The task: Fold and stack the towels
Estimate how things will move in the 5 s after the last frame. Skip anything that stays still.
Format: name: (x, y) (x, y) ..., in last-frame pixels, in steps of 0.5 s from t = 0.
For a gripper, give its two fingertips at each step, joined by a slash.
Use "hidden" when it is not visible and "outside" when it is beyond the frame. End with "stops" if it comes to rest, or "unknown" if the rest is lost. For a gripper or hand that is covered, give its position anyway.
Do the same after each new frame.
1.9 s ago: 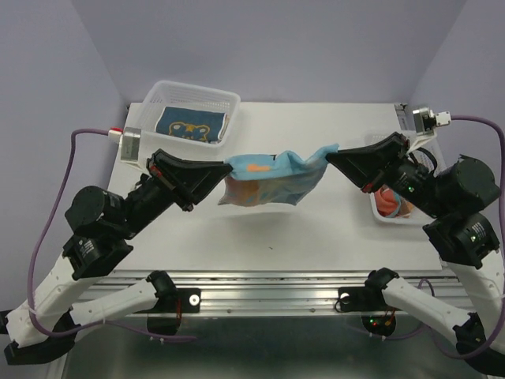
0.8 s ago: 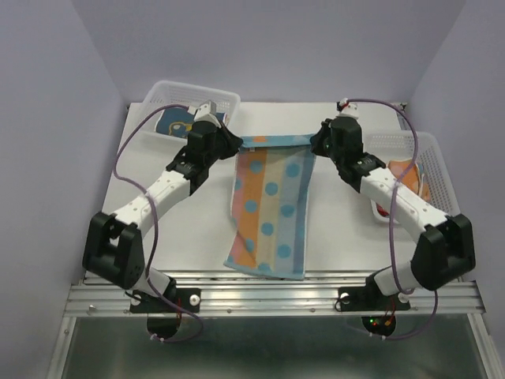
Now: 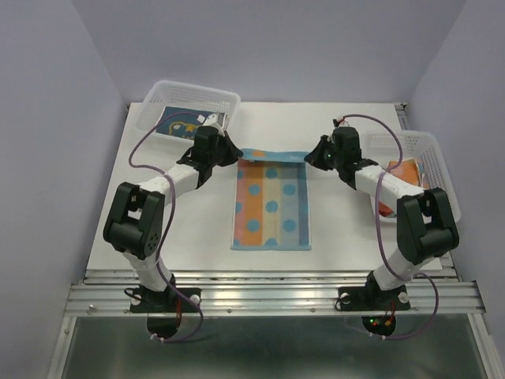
light blue polka-dot towel: (271, 201) (271, 209) (271, 213) (271, 216) (271, 218) (271, 218) (271, 218) (271, 218) (271, 222) (272, 232) (273, 238)
robot's left gripper: (240, 152)/(240, 152) (231, 196)/(231, 196) (233, 220)/(233, 220) (233, 236)/(233, 236) (221, 228)/(241, 220) (217, 189)/(236, 182) (234, 184)/(240, 183) (238, 185)/(238, 185) (235, 195)/(235, 195) (234, 221)/(234, 221) (234, 236)/(234, 236)
robot's right gripper: (307, 158)/(307, 158) (299, 203)/(299, 203) (303, 223)/(303, 223) (303, 238)/(304, 239) (297, 234)/(317, 239) (301, 190)/(319, 195) (303, 187)/(312, 189) (302, 186)/(302, 186) (305, 198)/(305, 198) (307, 221)/(307, 221) (308, 247)/(308, 247)

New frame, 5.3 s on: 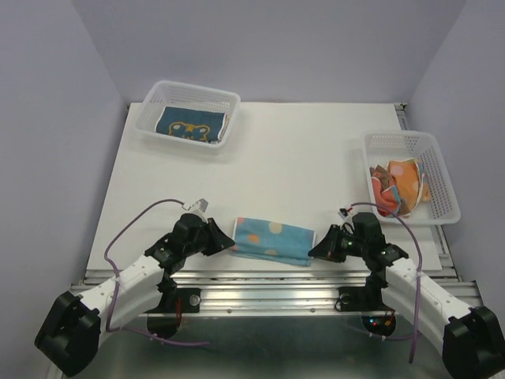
light blue polka-dot towel: (273, 242) (273, 241) (277, 241) (274, 219) (267, 184) (248, 160) (222, 144) (197, 127) (190, 125) stops
robot's left gripper: (231, 242)/(233, 241) (222, 239)/(240, 233) (240, 236)/(250, 235) (254, 227)/(254, 227) (255, 166)/(255, 166) (218, 105)/(218, 105) (188, 97)/(188, 97) (177, 106)/(177, 106) (157, 107)/(179, 115) (174, 84)/(202, 84) (221, 168)/(246, 167)
robot's right gripper: (307, 254)/(308, 255) (304, 256)/(318, 262) (305, 251)/(321, 258) (305, 245)/(323, 250) (318, 216)/(337, 221) (319, 214)/(339, 220) (319, 214)/(338, 220) (321, 210)/(340, 216) (321, 210)/(341, 215) (327, 183)/(348, 192) (382, 178)/(405, 194)

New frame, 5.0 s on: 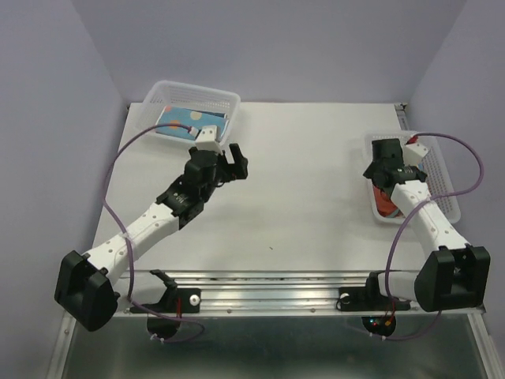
brown and red bear towel: (387, 193) (383, 178) (380, 164) (325, 160) (272, 182) (268, 205) (268, 205) (268, 205) (271, 206) (277, 210) (280, 211)
robot's left gripper: (220, 161)/(246, 159) (222, 179)/(247, 176) (219, 176)/(244, 171) (204, 181)/(228, 171) (183, 195)/(203, 179) (185, 206)/(206, 190) (179, 208)/(199, 190) (168, 210)/(186, 191) (172, 208)/(190, 190) (193, 212)/(212, 198) (210, 215)/(224, 206)
robot's right gripper: (379, 176)/(403, 192) (386, 199)/(402, 210) (395, 152)/(396, 152) (288, 121)/(289, 121) (255, 116)/(256, 116) (317, 174)/(341, 175) (241, 215)/(263, 204) (207, 245)/(223, 231) (219, 246)/(225, 241) (254, 255)/(254, 255) (259, 257)/(259, 257)

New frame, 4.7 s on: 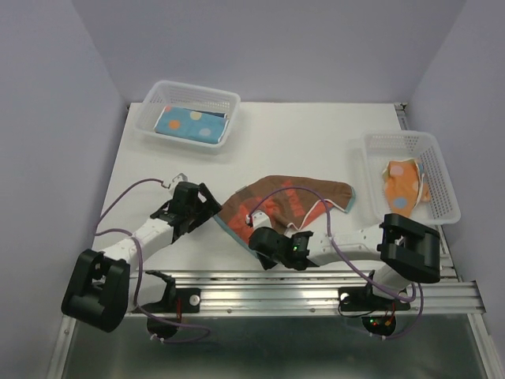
brown and red bear towel: (280, 211) (281, 211) (282, 210) (284, 210) (286, 206) (280, 198) (255, 197) (250, 211) (264, 212) (269, 192) (271, 186)
robot's left gripper: (201, 220)/(220, 206) (212, 213)/(225, 205) (219, 205)/(230, 200) (221, 207)/(226, 205) (224, 212)/(224, 212) (224, 181)/(224, 181) (217, 135)/(217, 135) (199, 138)/(199, 138) (229, 136)/(229, 136) (232, 119)/(232, 119) (239, 123)/(239, 123)
robot's right gripper: (260, 257)/(260, 257) (259, 257)/(259, 257) (259, 256)/(259, 256) (261, 254)/(261, 254) (267, 250)/(267, 250) (274, 224)/(274, 224) (278, 171)/(278, 171) (280, 161)/(280, 161) (297, 145)/(297, 145) (307, 123)/(307, 123) (303, 131)/(303, 131)

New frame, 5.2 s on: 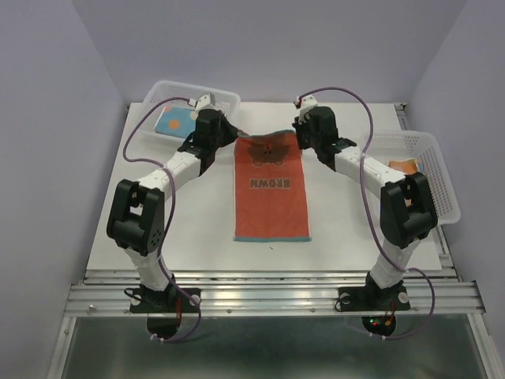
brown and red bear towel: (271, 188) (271, 202) (271, 206) (272, 209) (273, 211) (273, 213) stops
robot's left gripper: (236, 129)/(236, 129) (234, 170)/(234, 170) (235, 197)/(235, 197) (235, 212)/(235, 212) (236, 221)/(236, 221) (235, 216)/(235, 216) (232, 233)/(236, 230) (223, 215)/(243, 207) (232, 190)/(253, 184) (235, 184)/(250, 180) (243, 181)/(250, 179)
robot's right gripper: (299, 134)/(299, 134) (304, 173)/(304, 173) (303, 202)/(303, 202) (304, 221)/(304, 221) (304, 228)/(304, 228) (301, 227)/(301, 227) (300, 241)/(306, 240) (293, 225)/(315, 223) (303, 196)/(327, 201) (306, 189)/(323, 193) (310, 185)/(315, 186)

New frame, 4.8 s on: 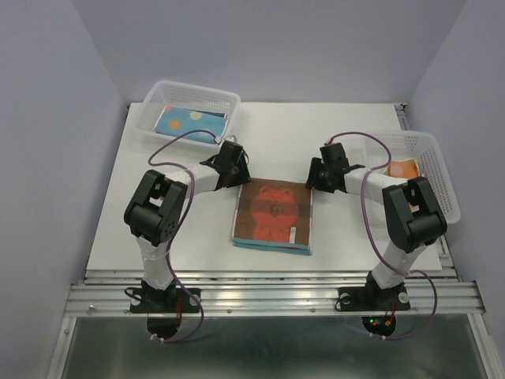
brown and red bear towel: (274, 216) (274, 216) (274, 221) (274, 229) (274, 235) (274, 239) (275, 239) (275, 239) (281, 238) (281, 224) (263, 184)
robot's left gripper: (240, 181)/(250, 179) (248, 180)/(248, 180) (246, 187)/(246, 187) (244, 206)/(244, 206) (241, 219)/(241, 219) (239, 234)/(241, 234) (226, 238)/(242, 234) (226, 238)/(244, 232) (247, 235)/(250, 235) (251, 214)/(251, 214) (243, 162)/(243, 162)
robot's right gripper: (307, 185)/(319, 187) (309, 187)/(309, 187) (305, 192)/(305, 192) (305, 212)/(305, 212) (309, 222)/(309, 222) (307, 238)/(308, 238) (300, 235)/(314, 237) (301, 236)/(316, 239) (301, 237)/(317, 238) (306, 226)/(323, 228) (315, 213)/(334, 216)

